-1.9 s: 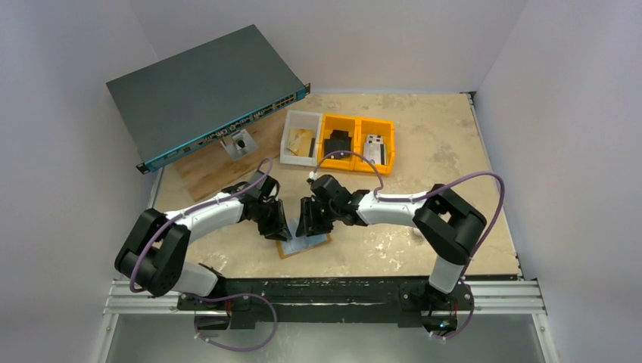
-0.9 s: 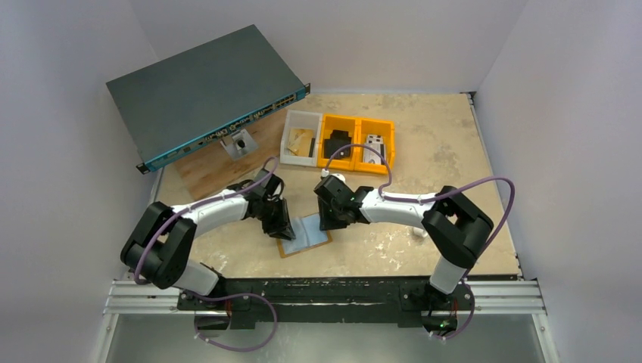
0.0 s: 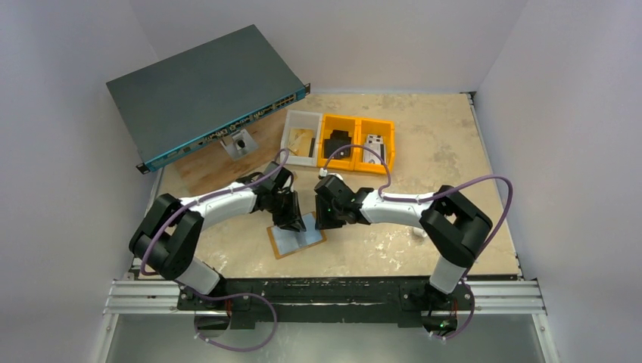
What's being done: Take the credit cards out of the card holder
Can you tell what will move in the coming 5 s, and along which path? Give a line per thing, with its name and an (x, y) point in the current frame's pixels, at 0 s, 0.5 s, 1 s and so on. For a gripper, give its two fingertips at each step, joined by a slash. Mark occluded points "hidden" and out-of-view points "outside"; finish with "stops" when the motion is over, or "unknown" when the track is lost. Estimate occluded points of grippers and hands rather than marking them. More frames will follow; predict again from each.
robot's left gripper: (303, 230)/(305, 229) (308, 224)/(315, 222) (284, 212)/(297, 208) (259, 224)/(275, 217) (260, 228)/(276, 221) (270, 234)/(278, 230) (278, 236)/(286, 233) (282, 235)/(290, 232) (289, 231)/(290, 231) (282, 227)/(287, 225) (280, 225)/(285, 223)
robot's right gripper: (317, 227)/(322, 227) (320, 227)/(329, 226) (312, 220)/(326, 218) (288, 234)/(301, 229) (286, 233)/(294, 230) (292, 231)/(293, 231) stops

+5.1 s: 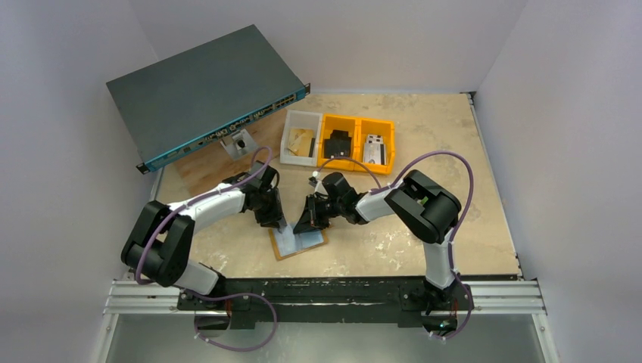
silver credit card: hidden (286, 241) (286, 241) (293, 242) (296, 243) stops
robot's left gripper: (279, 225)/(285, 223) (284, 223)/(287, 222) (287, 224)/(288, 224) (288, 226)/(289, 226) (303, 220)/(304, 220) (316, 218)/(321, 216) (320, 215)/(325, 213) (315, 203)/(320, 201) (283, 233)/(290, 230) (286, 238)/(289, 237) (289, 240)/(291, 239)
robot's right gripper: (295, 232)/(295, 232) (295, 232)/(295, 232) (294, 232)/(296, 232) (296, 220)/(305, 222) (307, 216)/(318, 216) (319, 208)/(334, 209) (324, 213)/(336, 213) (303, 232)/(312, 230) (297, 240)/(307, 237) stops

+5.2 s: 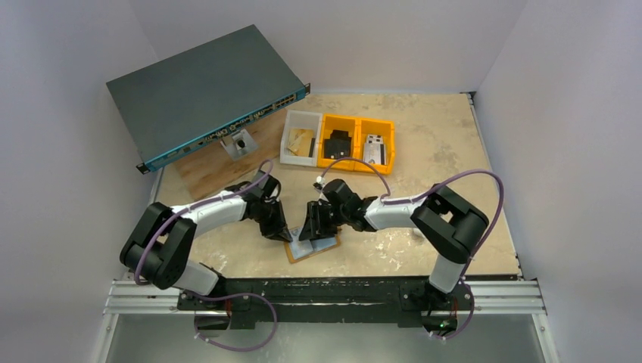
silver credit card: (300, 242) (303, 241) (304, 240) (305, 240) (305, 239) (305, 238) (308, 236) stops
robot's right gripper: (300, 238)/(308, 239) (305, 238)/(308, 239) (307, 238)/(310, 239) (309, 237)/(312, 239) (309, 238)/(312, 239) (309, 240)/(310, 241) (316, 234)/(316, 234) (315, 233)/(319, 234) (314, 233)/(316, 235) (312, 236)/(313, 237) (320, 232)/(321, 233)

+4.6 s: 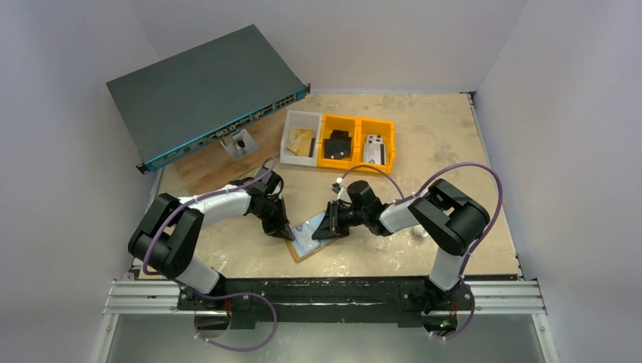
silver credit card: (308, 236) (312, 233) (316, 230) (319, 228) (322, 226) (321, 223) (319, 215) (320, 208) (323, 203) (328, 195) (352, 163)
robot's left gripper: (292, 238)/(293, 237) (292, 238)/(293, 237) (292, 237)/(292, 237) (291, 237)/(291, 237) (285, 232)/(289, 231) (292, 220)/(307, 215) (306, 220)/(321, 210) (319, 206)/(319, 205) (324, 200)/(324, 199) (312, 212)/(325, 199) (288, 215)/(309, 207)
robot's right gripper: (313, 236)/(314, 237) (321, 232)/(322, 232) (325, 230)/(326, 231) (332, 226)/(333, 227) (334, 224)/(335, 225) (330, 221)/(331, 222) (326, 212)/(327, 212) (326, 211)/(328, 214) (325, 204)/(326, 207) (326, 202)/(327, 203) (349, 167)/(349, 167)

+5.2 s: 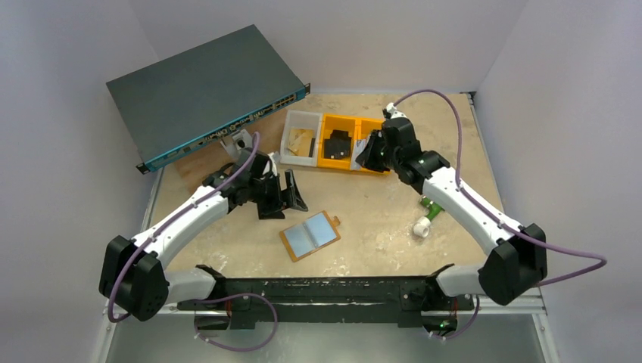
silver credit card: (360, 152) (369, 152) (373, 152) stops
robot's left gripper: (285, 216)/(306, 208) (283, 213)/(305, 207) (283, 212)/(304, 206) (283, 212)/(304, 206) (283, 212)/(304, 206) (283, 212)/(304, 206) (281, 220)/(302, 213) (279, 224)/(301, 218) (271, 232)/(294, 224) (268, 238)/(292, 230) (267, 241)/(290, 232)
robot's right gripper: (359, 159)/(359, 159) (375, 142)/(376, 142) (372, 137)/(373, 137) (375, 139)/(376, 139) (377, 146)/(383, 147) (365, 139)/(383, 141) (357, 149)/(384, 155) (321, 198)/(348, 195) (309, 227)/(334, 220) (304, 230)/(327, 222) (300, 236)/(320, 227)

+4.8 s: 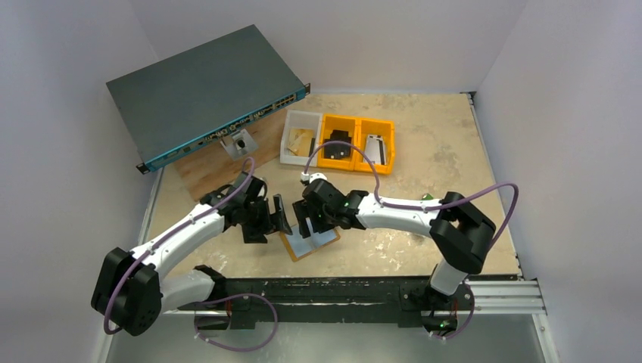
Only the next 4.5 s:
robot's left gripper: (268, 240)/(291, 232) (261, 237)/(283, 227) (253, 237)/(275, 225) (259, 239)/(280, 228) (279, 235)/(282, 233) (289, 240)/(290, 240) (291, 240)/(291, 240) (292, 239)/(293, 239) stops
robot's right gripper: (301, 232)/(322, 223) (294, 239)/(311, 230) (294, 243)/(308, 235) (300, 238)/(304, 236) (303, 235)/(304, 235) (301, 235)/(304, 235) (303, 228)/(310, 228) (303, 232)/(308, 231) (309, 231)/(310, 231) (310, 233)/(311, 233)

